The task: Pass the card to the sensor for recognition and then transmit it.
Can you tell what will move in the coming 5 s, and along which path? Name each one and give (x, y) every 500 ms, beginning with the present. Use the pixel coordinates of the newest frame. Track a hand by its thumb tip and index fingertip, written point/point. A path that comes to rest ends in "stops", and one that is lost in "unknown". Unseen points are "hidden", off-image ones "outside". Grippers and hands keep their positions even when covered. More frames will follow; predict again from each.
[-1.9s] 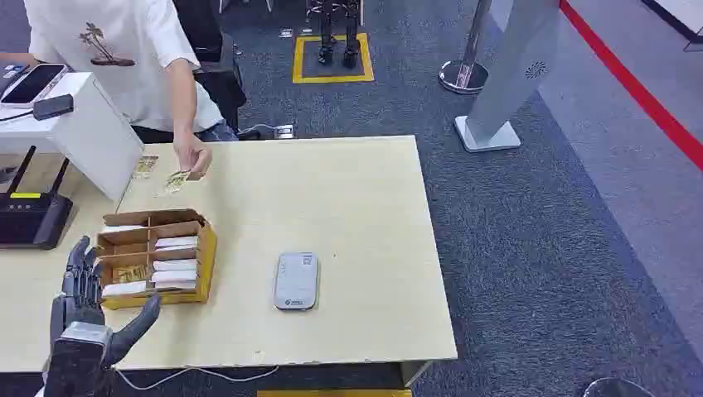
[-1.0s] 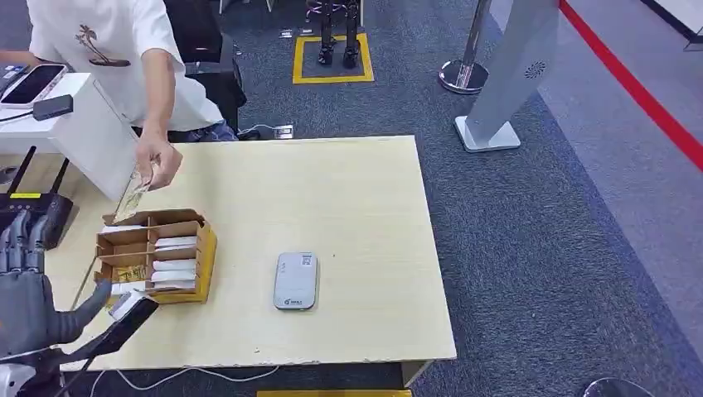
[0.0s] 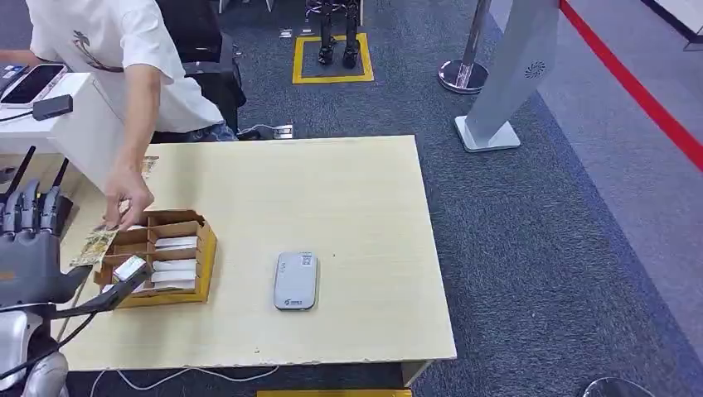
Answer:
yellow patterned card: (94, 247) (94, 231) (97, 234) (125, 241) (186, 247) (224, 250) (250, 263) (268, 270) (278, 284) (284, 293) (257, 282)
left robot hand: (86, 268)/(55, 189) (85, 241)/(83, 228) (86, 240)/(87, 229) (114, 245)/(119, 235) (175, 251)/(180, 240) (213, 256)/(219, 243) (239, 269)/(244, 258) (258, 275)/(263, 264) (268, 289)/(272, 278) (274, 299)/(278, 288) (246, 287)/(251, 276)
human hand on the right: (111, 225)/(120, 228) (112, 216)/(120, 217) (111, 213)/(118, 222) (143, 157)/(138, 166) (177, 162)/(181, 169) stops

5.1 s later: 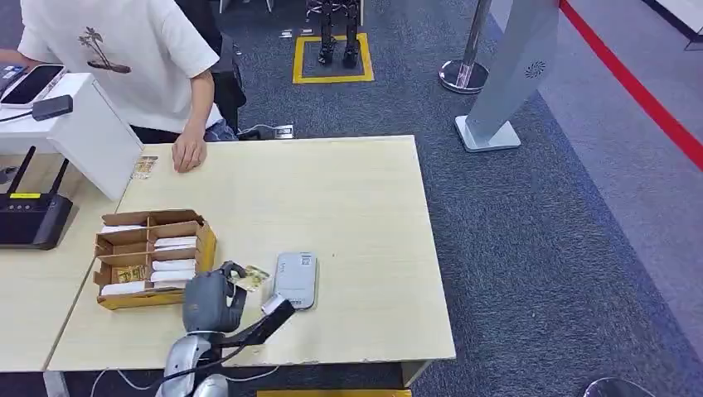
yellow patterned card: (250, 279) (150, 227) (61, 187) (29, 189) (54, 185) (91, 143) (131, 159) (140, 167) stops
left robot hand: (239, 284)/(244, 273) (139, 233)/(143, 223) (50, 193)/(52, 182) (15, 196)/(16, 184) (36, 200)/(42, 188) (52, 199)/(61, 175) (80, 248)/(68, 173) (115, 311)/(106, 230) (125, 316)/(119, 240) (129, 307)/(123, 235) (135, 308)/(133, 237)
human hand on the right: (176, 163)/(180, 170) (171, 156)/(173, 166) (143, 149)/(148, 168) (49, 153)/(66, 185) (65, 176)/(71, 183) (100, 142)/(101, 155) (130, 151)/(136, 157) (135, 158)/(137, 166) (140, 157)/(140, 165) (146, 155)/(145, 162) (147, 154)/(147, 162)

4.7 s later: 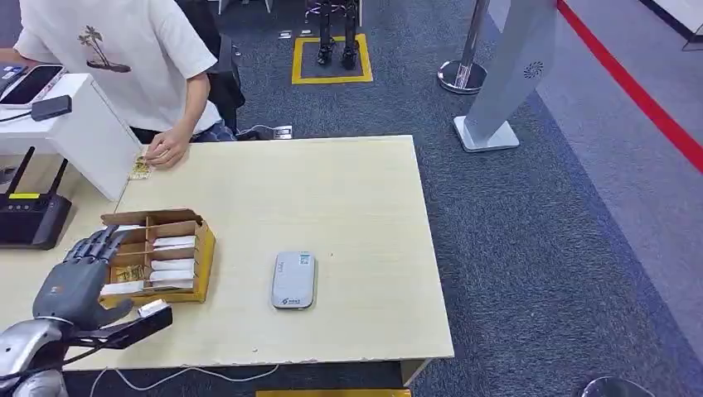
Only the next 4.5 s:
brownish patterned card: hidden hidden hidden hidden hidden hidden (155, 291) (144, 269) (121, 233) (89, 192)
left robot hand: (131, 304)/(125, 232) (138, 311)/(138, 239) (139, 317)/(144, 245) (140, 317)/(144, 245) (152, 310)/(155, 248) (163, 302)/(168, 263) (152, 294)/(155, 280) (137, 272)/(139, 262) (112, 238)/(113, 226) (83, 198)/(83, 187)
human hand on the right: (148, 154)/(147, 161) (147, 154)/(147, 162) (146, 154)/(146, 162) (146, 153)/(146, 162) (147, 152)/(147, 161) (149, 151)/(151, 159) (148, 152)/(152, 159) (150, 151)/(153, 158) (146, 149)/(154, 162) (107, 165)/(114, 180)

